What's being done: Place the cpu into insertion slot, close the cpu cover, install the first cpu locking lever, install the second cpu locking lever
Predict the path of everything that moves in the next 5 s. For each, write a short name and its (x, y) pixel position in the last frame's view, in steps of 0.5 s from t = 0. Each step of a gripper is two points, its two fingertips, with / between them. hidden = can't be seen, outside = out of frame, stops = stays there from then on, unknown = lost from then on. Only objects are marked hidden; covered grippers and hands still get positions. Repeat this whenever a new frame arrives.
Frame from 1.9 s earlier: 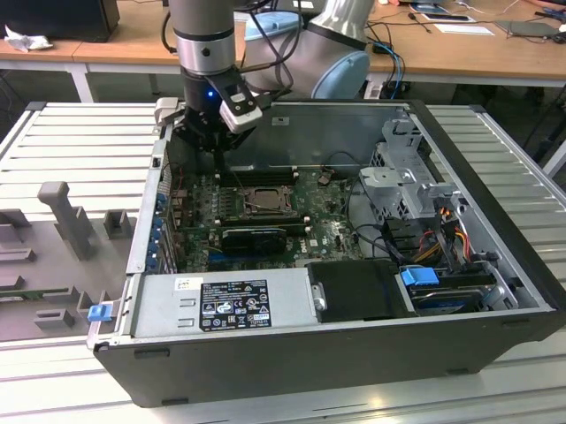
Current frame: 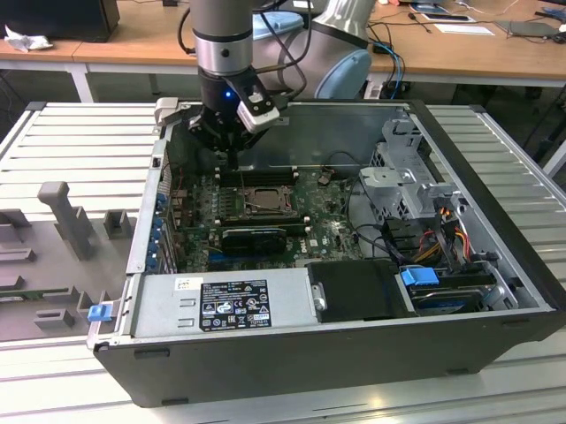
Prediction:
thin metal cpu locking lever: (241, 175) (244, 175) (254, 177) (262, 179) stops
gripper: (234, 169)/(234, 169) (237, 169)/(237, 169) (247, 169)/(247, 169) (260, 167)/(260, 168) (263, 172)/(263, 172) (264, 173)/(264, 173) (264, 174)/(264, 174) (264, 174)/(264, 174) stops

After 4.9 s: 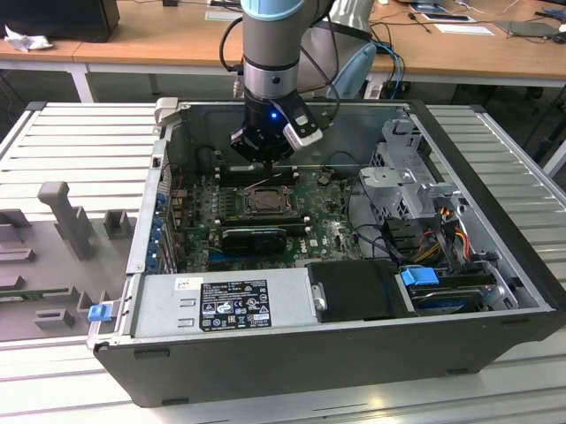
gripper: (267, 176)/(267, 176) (270, 177)/(270, 177) (271, 177)/(271, 177) (272, 178)/(272, 178) (273, 179)/(273, 179) (273, 181)/(273, 181) (273, 183)/(273, 183) stops

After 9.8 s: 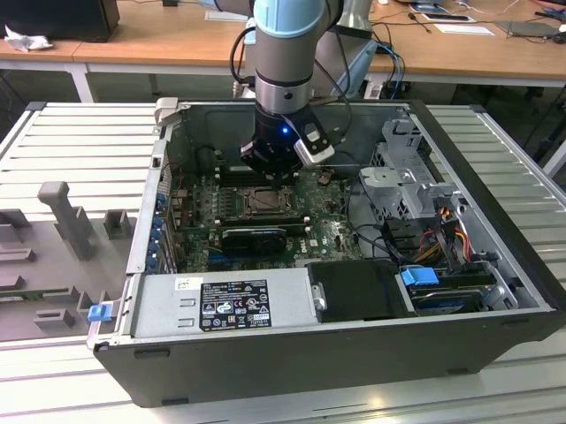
gripper: (276, 188)/(276, 188) (276, 187)/(276, 187) (277, 185)/(277, 185) (278, 190)/(277, 190) (278, 189)/(278, 189) (278, 186)/(278, 186) (279, 191)/(279, 191) (280, 190)/(279, 190) (281, 195)/(280, 195) (281, 199)/(281, 199) (282, 202)/(282, 202)

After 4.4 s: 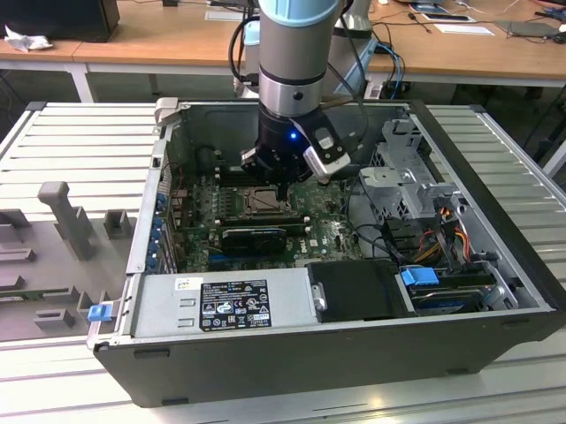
gripper: (281, 199)/(281, 199) (282, 201)/(282, 201) (281, 201)/(280, 201) (278, 206)/(277, 206) (262, 208)/(262, 208) (259, 212)/(259, 212) (258, 217)/(257, 217) (257, 220)/(257, 220) (252, 220)/(252, 220) stops

